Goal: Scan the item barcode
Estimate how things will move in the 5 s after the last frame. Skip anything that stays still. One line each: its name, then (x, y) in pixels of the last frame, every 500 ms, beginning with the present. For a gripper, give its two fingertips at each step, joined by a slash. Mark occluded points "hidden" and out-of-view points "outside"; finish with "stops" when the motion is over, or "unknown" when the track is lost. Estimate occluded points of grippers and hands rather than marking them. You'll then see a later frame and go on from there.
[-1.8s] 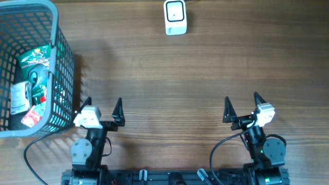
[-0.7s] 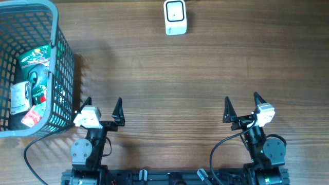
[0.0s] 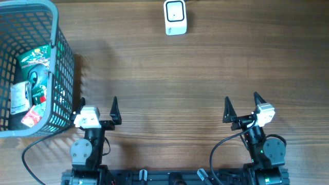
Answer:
teal wipes packet: (41, 107) (41, 107) (41, 107) (41, 107) (41, 107) (41, 107) hidden (43, 102) (43, 102) hidden (12, 55)
robot's left gripper: (85, 98)/(113, 98) (84, 98)/(113, 97) (101, 93)/(127, 100) (108, 73)/(132, 69) (9, 89)/(20, 58) (45, 122)/(54, 99) (54, 123)/(59, 112) (7, 78)/(6, 62) (30, 109)/(36, 81) (54, 112)/(57, 105) outside

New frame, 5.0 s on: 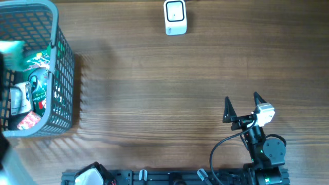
teal wipes packet: (12, 55) (155, 95) (159, 97) (162, 99) stops
small red tissue pack: (29, 121) (29, 121) hidden hidden (29, 121) (29, 121) hidden hidden hidden (108, 95) (108, 95)
robot's left gripper: outside (155, 91)/(161, 92) (149, 82)/(173, 90) (10, 59)/(26, 24) (6, 113)/outside (31, 124)/(13, 105) (39, 128)/(26, 113) (40, 127)/(36, 122) (11, 56)/(11, 55) (156, 79)/(156, 79) (107, 82)/(131, 70)

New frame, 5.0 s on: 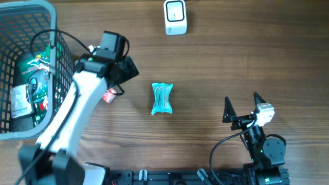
small red tissue pack: (108, 95) (108, 95) hidden hidden hidden (188, 98) stops
green glove package: (38, 86) (38, 86) (38, 86) (38, 86) (38, 86) (38, 86) (38, 86) (39, 85) (39, 84) (36, 65) (33, 47)
robot's left gripper: (107, 82)/(131, 70) (96, 101)/(112, 83) (105, 101)/(106, 101) (145, 73)/(145, 73) (192, 106)/(192, 106) (142, 65)/(166, 59) outside (34, 97)/(49, 77) (38, 97)/(55, 79) (47, 91)/(47, 90) (51, 84)/(51, 84)

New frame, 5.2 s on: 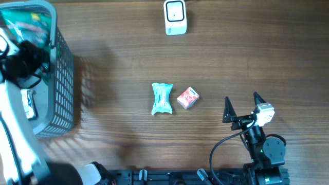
green glove package: (32, 39) (98, 38) (138, 66) (147, 88) stops
robot's left gripper: (43, 52)/(43, 52) (85, 42)/(85, 42) (126, 71)/(126, 71) (139, 76)/(164, 75) (36, 37)/(72, 12) outside (20, 59)/(40, 39) (42, 60)/(61, 45) (47, 61)/(60, 52) outside/(21, 16) (38, 67)/(58, 50)

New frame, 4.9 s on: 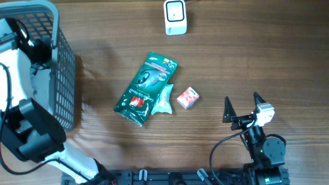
jar with green lid: (49, 58) hidden hidden hidden (196, 45) (202, 59) (207, 74) (211, 82) stops
robot's left gripper: (36, 66)/(56, 49) (49, 68)/(61, 59) (17, 42)/(31, 31) (68, 22)/(87, 19) (190, 47)/(205, 50) (205, 80)/(219, 86) (198, 70)/(220, 82) (92, 9)/(134, 2) outside (10, 102)/(14, 74) (24, 122)/(29, 97)

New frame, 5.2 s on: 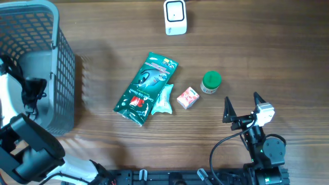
white and blue box: (23, 105) (23, 105) (23, 105) (25, 105) hidden hidden hidden (95, 99) stops
grey plastic basket: (32, 70) (32, 70) (32, 70) (32, 70) (32, 70) (32, 70) (32, 70) (32, 70) (32, 70) (28, 69) (22, 67)
robot's left gripper: (32, 116)/(42, 92) (15, 109)/(38, 93) (19, 108)/(39, 96) (29, 101)/(29, 100) (10, 80)/(10, 80) (11, 53)/(11, 53) (87, 29)/(87, 29) (103, 60)/(103, 60) (104, 83)/(131, 80) (71, 95)/(94, 84) (78, 92)/(101, 84)

